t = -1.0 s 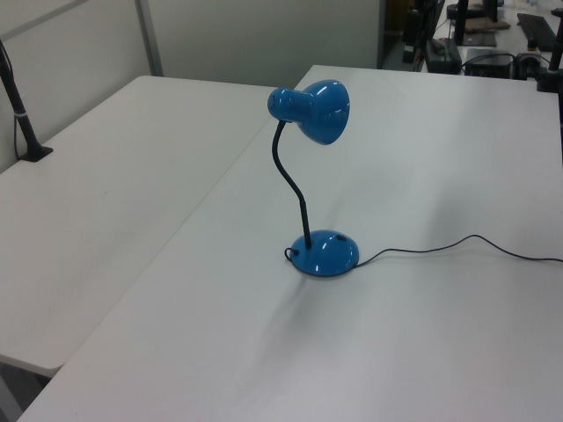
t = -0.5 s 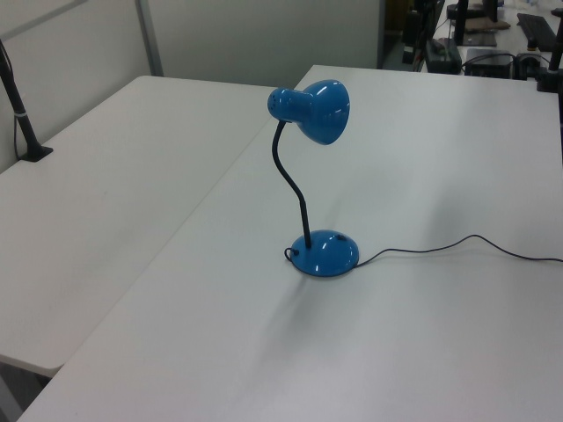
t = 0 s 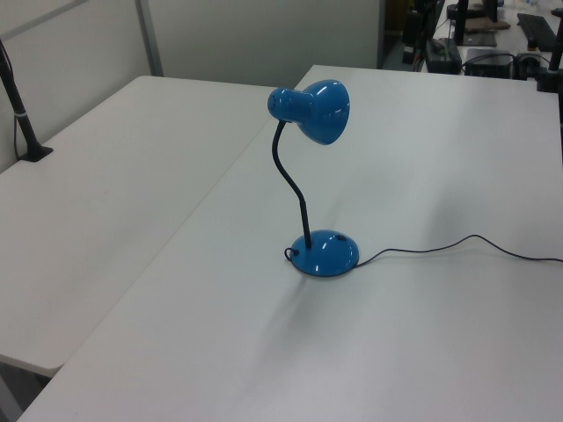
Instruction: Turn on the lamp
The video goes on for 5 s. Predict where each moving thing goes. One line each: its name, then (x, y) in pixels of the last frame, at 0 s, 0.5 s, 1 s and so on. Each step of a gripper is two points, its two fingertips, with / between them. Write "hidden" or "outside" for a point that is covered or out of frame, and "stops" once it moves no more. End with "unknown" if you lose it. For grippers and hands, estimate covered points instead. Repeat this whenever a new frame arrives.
gripper: (421, 48)/(409, 62) (421, 49)/(410, 63) (426, 71)/(429, 86) (421, 115)/(425, 128) (385, 167)/(385, 167) (355, 201)/(355, 201) (345, 223)/(345, 223) (341, 230)/(341, 230) (340, 231)/(339, 231) (338, 232)/(338, 232) (334, 233)/(334, 233)

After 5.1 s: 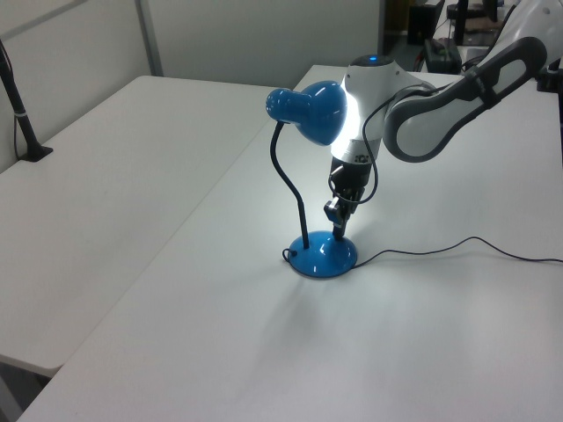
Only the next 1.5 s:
gripper: (338, 233)/(338, 234) (377, 207)/(377, 207) (419, 116)/(412, 125) (424, 63)/(411, 77)

